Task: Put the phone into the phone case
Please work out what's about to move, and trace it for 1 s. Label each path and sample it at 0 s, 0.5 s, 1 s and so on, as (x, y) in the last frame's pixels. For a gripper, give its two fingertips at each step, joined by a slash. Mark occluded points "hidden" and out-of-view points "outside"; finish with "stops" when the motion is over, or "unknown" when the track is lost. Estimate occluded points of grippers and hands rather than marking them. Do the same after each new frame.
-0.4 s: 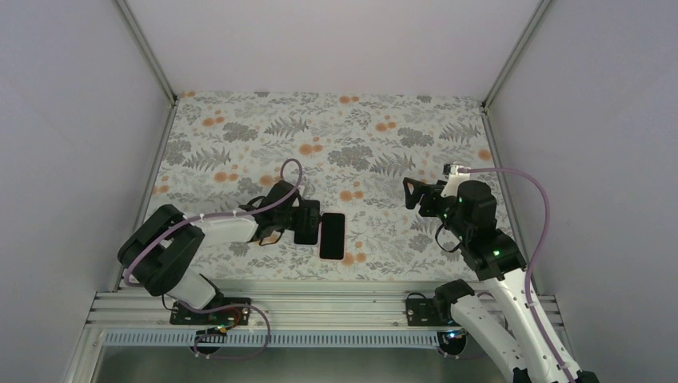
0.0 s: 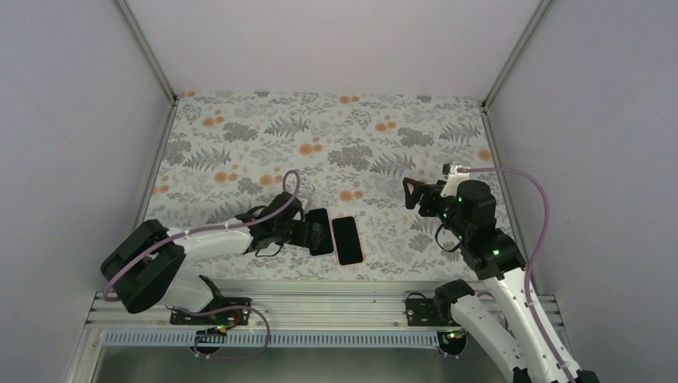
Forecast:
robot's left gripper: (298, 229)/(325, 235) (244, 195)/(275, 191) (173, 192)/(207, 182)
robot's right gripper: (405, 180)/(438, 182) (417, 174)/(451, 178) (439, 175)/(475, 181)

